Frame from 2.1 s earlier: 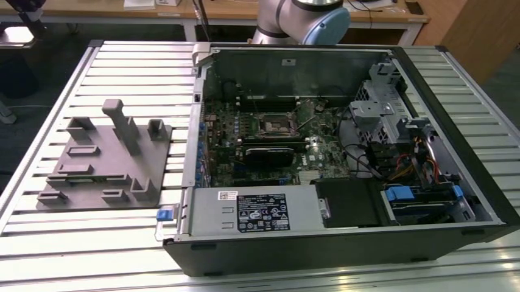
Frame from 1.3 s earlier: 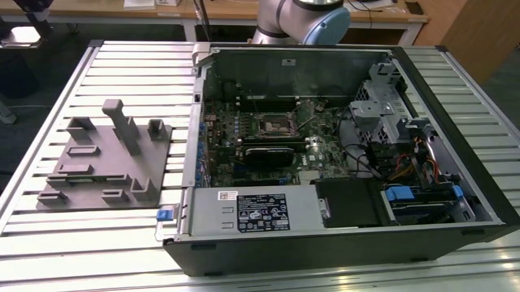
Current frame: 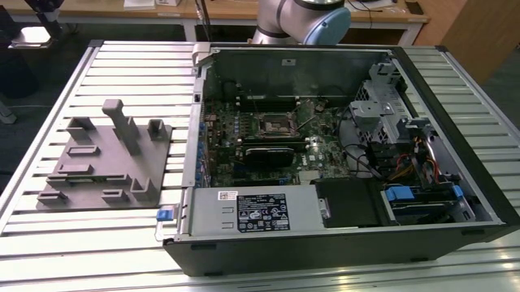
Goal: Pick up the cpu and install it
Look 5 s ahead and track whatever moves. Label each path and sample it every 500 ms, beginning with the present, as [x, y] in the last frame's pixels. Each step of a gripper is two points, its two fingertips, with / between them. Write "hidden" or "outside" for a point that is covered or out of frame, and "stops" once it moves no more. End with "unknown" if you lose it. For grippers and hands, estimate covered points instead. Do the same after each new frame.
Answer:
silver CPU chip: [32, 36] [36, 36] [39, 36] [43, 36] [46, 36] [50, 36] [52, 36] [57, 36] [62, 36] [68, 37] [74, 37]
gripper: [65, 49]/[30, 49] [68, 49]/[33, 49] [71, 49]/[37, 49] [75, 49]/[41, 49] [78, 49]/[44, 49] [81, 49]/[47, 49] [83, 49]/[49, 49] [87, 49]/[53, 49] [92, 49]/[58, 49] [99, 49]/[65, 49] [104, 49]/[71, 49]

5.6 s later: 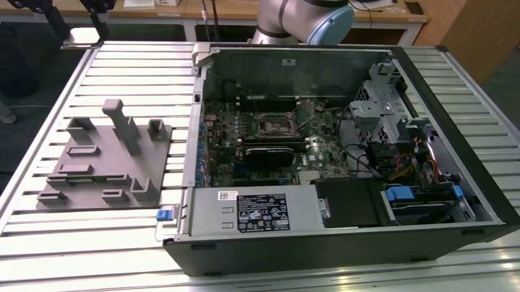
silver CPU chip: [82, 37] [88, 37] [94, 37] [99, 37] [105, 37] [110, 37] [115, 37] [120, 38] [125, 38] [130, 38] [135, 38]
gripper: [110, 49]/[77, 49] [115, 49]/[82, 49] [121, 49]/[88, 49] [126, 49]/[93, 49] [131, 49]/[99, 49] [136, 49]/[103, 49] [140, 49]/[108, 49] [145, 49]/[113, 50] [150, 49]/[117, 50] [154, 49]/[122, 50] [159, 49]/[127, 50]

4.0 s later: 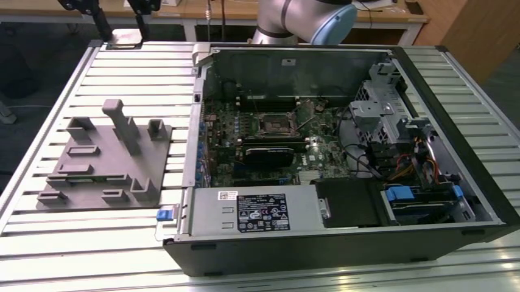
silver CPU chip: [125, 38] [130, 38] [135, 38] [140, 38] [145, 38] [150, 38] [154, 38] [159, 38] [164, 38] [170, 39] [175, 39]
gripper: [150, 49]/[117, 50] [154, 49]/[122, 50] [159, 49]/[127, 50] [163, 49]/[131, 50] [168, 49]/[136, 50] [172, 49]/[140, 50] [176, 49]/[144, 50] [180, 50]/[149, 50] [185, 50]/[154, 50] [191, 50]/[160, 50] [196, 50]/[165, 50]

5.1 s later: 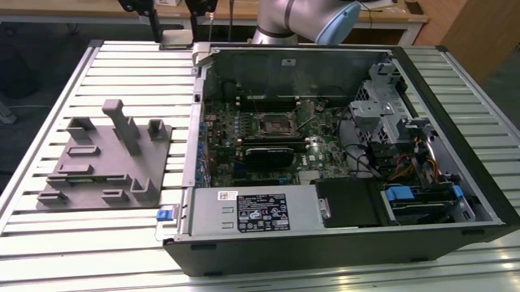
silver CPU chip: [176, 39] [181, 39] [185, 39] [190, 39] [195, 39] [199, 39] [204, 39] [209, 39] [213, 39] [219, 39] [226, 40]
gripper: [197, 50]/[166, 50] [201, 50]/[170, 50] [205, 50]/[174, 50] [209, 50]/[178, 50] [213, 50]/[183, 50] [218, 50]/[187, 50] [222, 50]/[192, 50] [227, 50]/[196, 51] [230, 50]/[200, 51] [235, 50]/[205, 51] [241, 50]/[212, 51]

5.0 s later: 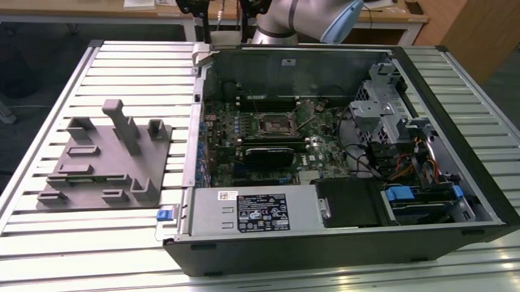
silver CPU chip: [226, 40] [232, 40] [240, 40] [248, 40] [254, 40] [260, 41] [266, 41] [270, 41] [274, 41] stops
gripper: [241, 50]/[212, 51] [247, 50]/[218, 51] [255, 50]/[226, 51] [262, 51]/[233, 51] [268, 51]/[239, 51] [273, 51]/[244, 51] [278, 51]/[250, 52] [283, 51]/[255, 52] [286, 51]/[258, 52] stops

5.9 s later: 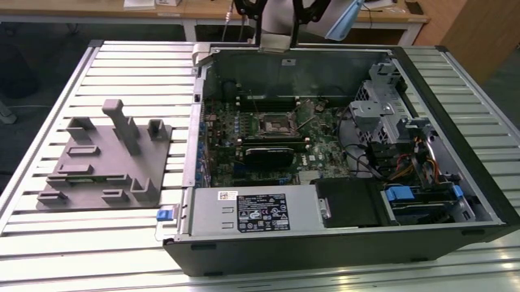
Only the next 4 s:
gripper: [289, 55]/[261, 52] [289, 56]/[261, 52] [289, 58]/[262, 52] [289, 60]/[263, 52] [289, 62]/[264, 52] stops

